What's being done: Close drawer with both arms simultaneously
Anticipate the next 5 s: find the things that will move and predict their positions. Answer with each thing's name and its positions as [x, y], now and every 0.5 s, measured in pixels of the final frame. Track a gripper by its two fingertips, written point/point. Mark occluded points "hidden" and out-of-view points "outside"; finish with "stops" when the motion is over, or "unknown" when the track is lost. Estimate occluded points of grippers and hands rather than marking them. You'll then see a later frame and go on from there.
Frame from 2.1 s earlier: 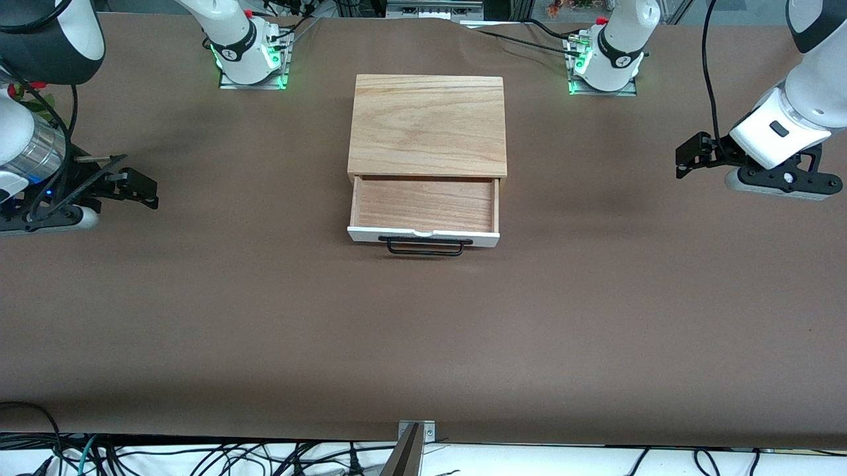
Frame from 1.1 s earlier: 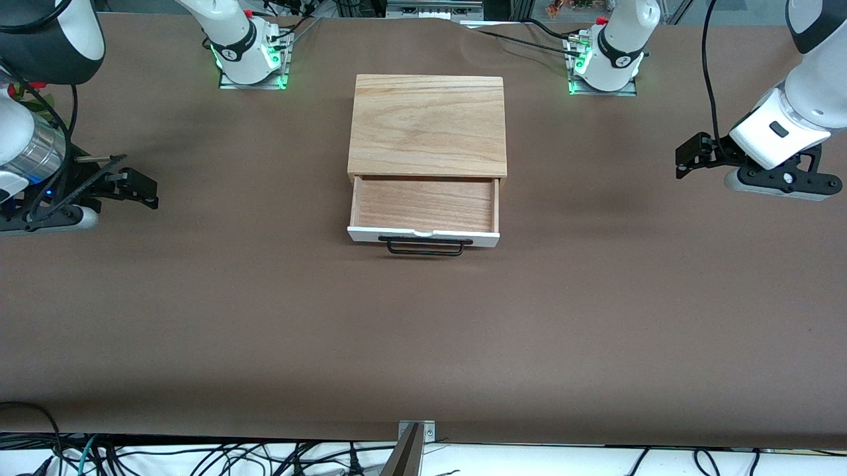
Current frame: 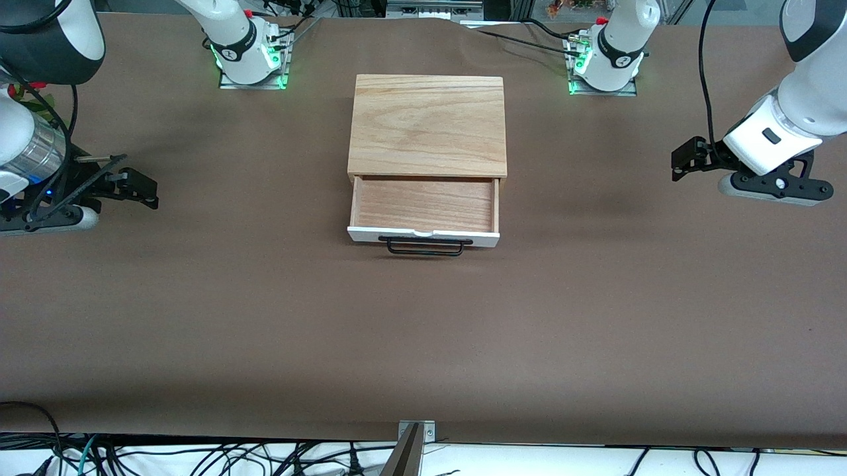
robot's left gripper: [675, 176]/[727, 183] [672, 180]/[723, 187] [628, 180]/[674, 191] [551, 229]/[592, 243] [508, 258]/[547, 269] [489, 255]/[525, 266] [478, 251]/[513, 262] stops
robot's right gripper: [102, 209]/[154, 205] [102, 209]/[154, 205] [108, 212]/[159, 208] [148, 241]/[196, 235] [225, 267]/[264, 259] [308, 283]/[343, 275] [322, 281]/[355, 275] [357, 271]/[376, 268] [368, 262]/[382, 259] [351, 256]/[372, 252] [347, 254]/[377, 249]

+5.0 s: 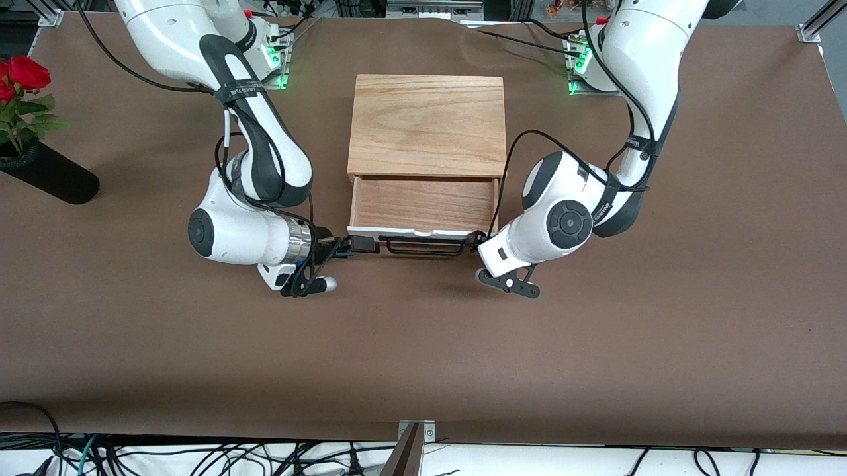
wooden drawer with white front: [425, 201] [425, 200] [425, 200] [425, 198] [425, 196] [425, 193] [425, 183] [425, 169] [426, 158] [427, 150] [427, 148]
robot's left gripper: [473, 248]/[508, 259] [473, 248]/[508, 259] [473, 247]/[508, 259] [472, 247]/[508, 259] [473, 246]/[508, 257] [474, 239]/[509, 250] [473, 228]/[507, 240] [470, 212]/[505, 223] [470, 202]/[504, 213] [468, 195]/[502, 206] [468, 195]/[502, 206]
robot's right gripper: [347, 254]/[377, 249] [352, 249]/[382, 243] [358, 244]/[388, 237] [358, 244]/[388, 238] [360, 243]/[390, 236] [365, 236]/[395, 230] [368, 227]/[398, 220] [366, 210]/[397, 204] [367, 199]/[398, 193] [370, 185]/[402, 179] [370, 185]/[402, 178]

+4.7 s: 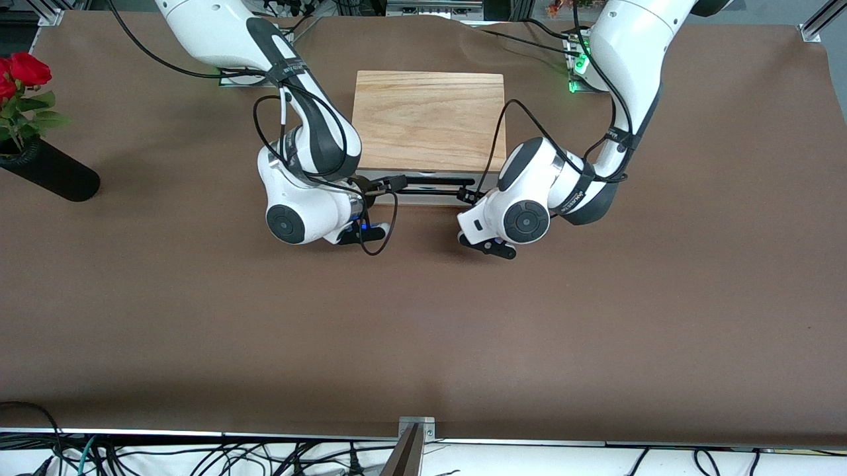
robot's left gripper: [468, 195]/[502, 206] [465, 198]/[500, 209] [480, 227]/[518, 237] [523, 254]/[565, 262] [618, 238]/[668, 244] [670, 196]/[723, 198] [665, 175]/[718, 177] stops
robot's right gripper: [370, 185]/[402, 178] [370, 185]/[402, 179] [373, 183]/[406, 176] [352, 212]/[386, 206] [309, 246]/[342, 243] [263, 265]/[298, 263] [178, 275]/[219, 276] [53, 239]/[101, 245] [56, 211]/[106, 215] [67, 209]/[116, 212] [70, 209]/[120, 212]

